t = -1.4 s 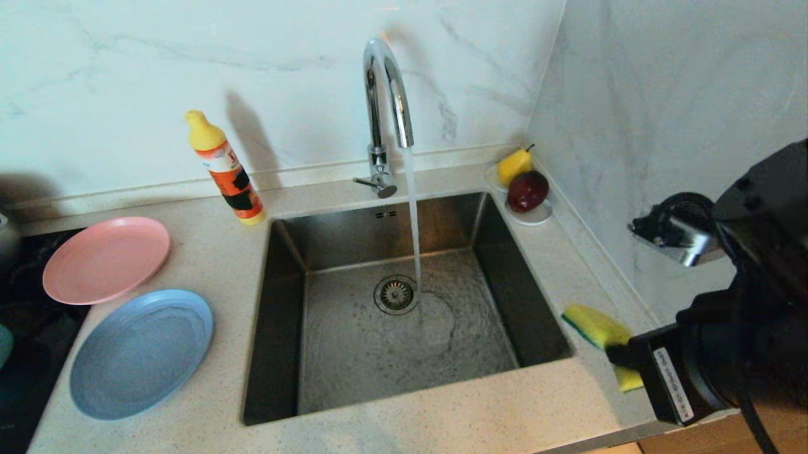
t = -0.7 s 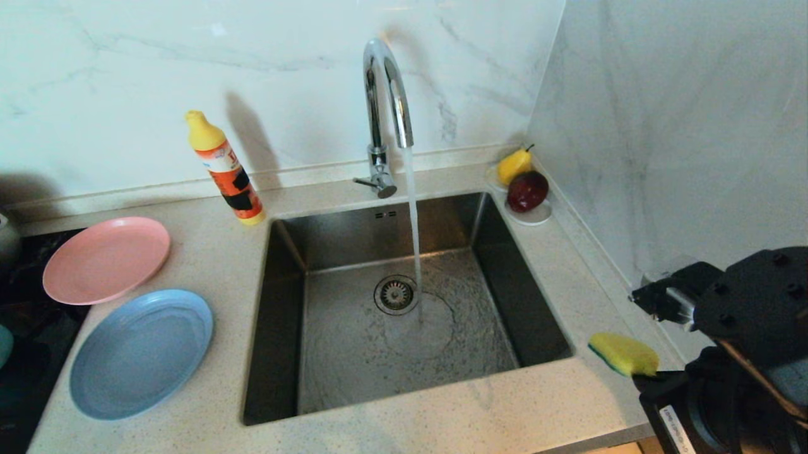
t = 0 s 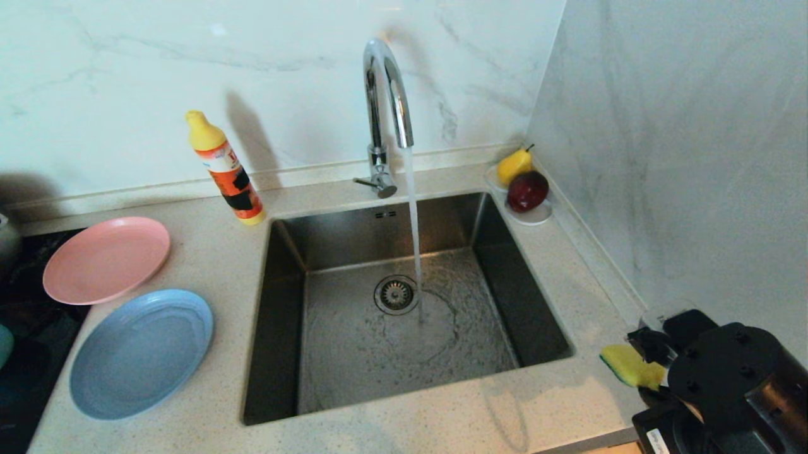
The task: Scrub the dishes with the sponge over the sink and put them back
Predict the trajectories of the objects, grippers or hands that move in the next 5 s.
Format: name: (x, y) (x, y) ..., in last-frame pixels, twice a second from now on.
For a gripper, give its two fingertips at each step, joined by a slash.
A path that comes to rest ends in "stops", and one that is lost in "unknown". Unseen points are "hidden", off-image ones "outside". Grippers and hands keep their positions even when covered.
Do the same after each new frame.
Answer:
yellow-green sponge: (638, 372) (623, 368) (609, 363) (599, 359) (596, 344) (595, 335) (593, 333) (593, 332) stops
robot's right gripper: (640, 392)/(642, 392) (619, 402)/(621, 401) (610, 390)/(612, 390) (597, 378)/(598, 377) (596, 359)/(597, 359) (592, 348)/(594, 347) (586, 347)/(587, 347) (585, 344)/(586, 343) (578, 345)/(594, 341) (558, 347)/(604, 335) (551, 344)/(609, 331)

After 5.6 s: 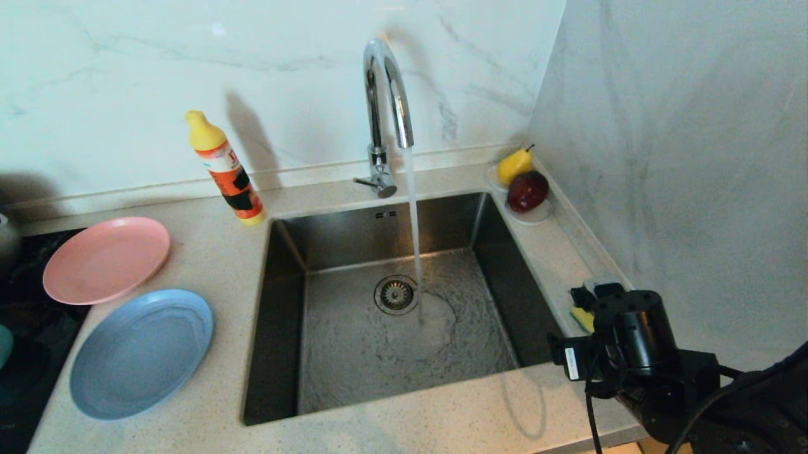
robot's right gripper: (546, 339)/(610, 331) (550, 320)/(618, 313) (579, 304)/(608, 299) (601, 298)/(603, 297) (683, 375)/(683, 373) (778, 414)/(779, 412) outside outside stops

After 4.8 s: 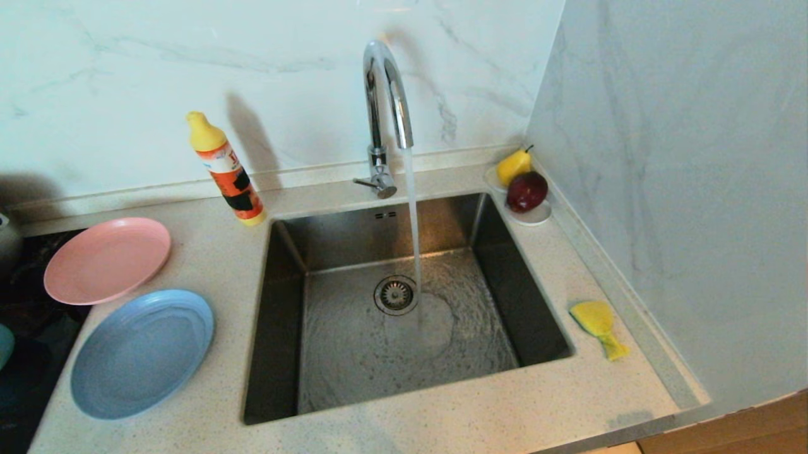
robot's left gripper: outside outside (113, 256)/(114, 256) (271, 241)/(271, 241) (315, 249)/(315, 249) (331, 257)/(331, 257) (339, 233)/(339, 233) (346, 217)/(347, 217) (355, 209)/(355, 209) (358, 198)/(358, 198) (359, 189)/(359, 188)

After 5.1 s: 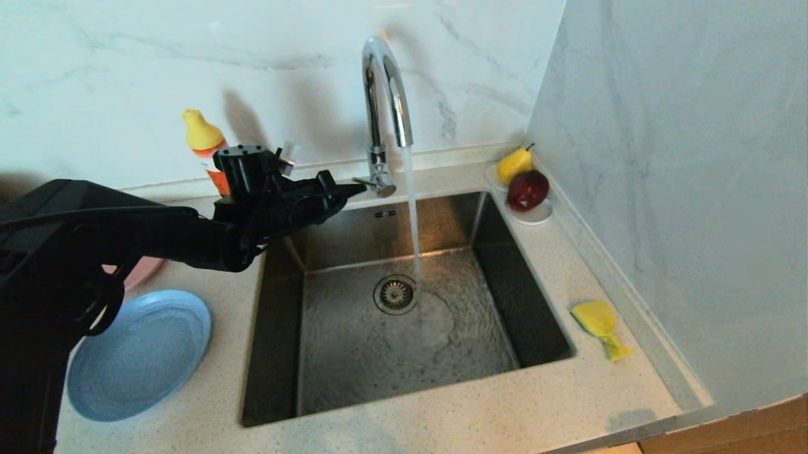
robot's left gripper: (359, 187)/(360, 187) (360, 180)/(361, 179) (361, 179)/(361, 178) (358, 171)/(358, 171) (355, 170)/(355, 169) (335, 144)/(336, 143) (225, 117)/(225, 116) outside outside outside outside

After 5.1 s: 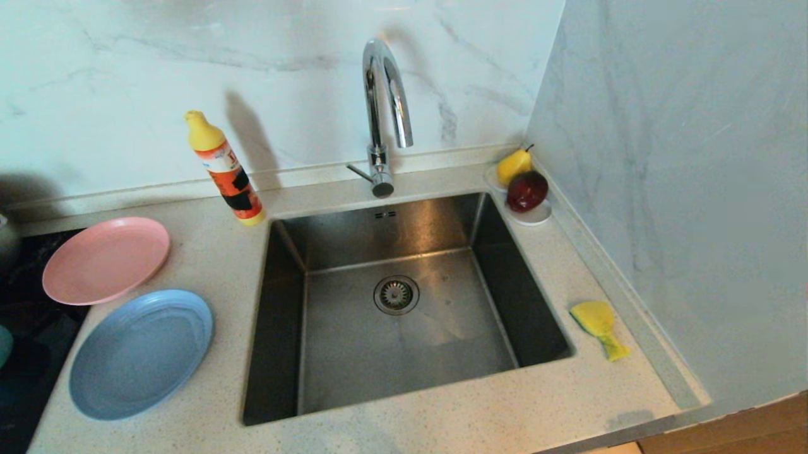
robot's left gripper: outside outside outside/(11, 300) outside/(32, 310) outside/(27, 314) outside/(37, 311) outside/(43, 308) (10, 367)/(56, 306) (9, 353)/(54, 292) (26, 334)/(67, 276) (47, 328)/(88, 274)

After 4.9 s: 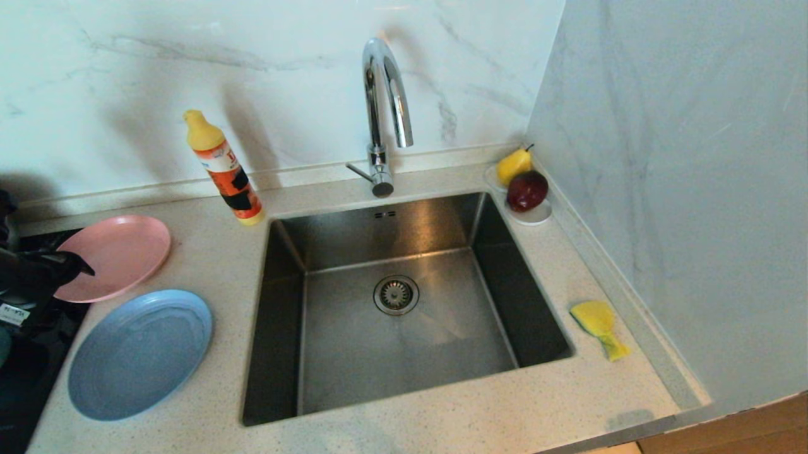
pink plate: (109, 259) (109, 259) (109, 259) (107, 258) (91, 253) (85, 237) (90, 240) (104, 269) (125, 314) (128, 326) (122, 348)
robot's left gripper: (45, 329)/(87, 275) (44, 328)/(87, 274) (38, 323)/(79, 270) (50, 309)/(66, 290) (37, 293)/(37, 292) (30, 273)/(30, 272) (24, 272)/(25, 272) (26, 299)/(27, 298) (44, 345)/(45, 344) (46, 359)/(47, 358) (35, 385)/(36, 384)

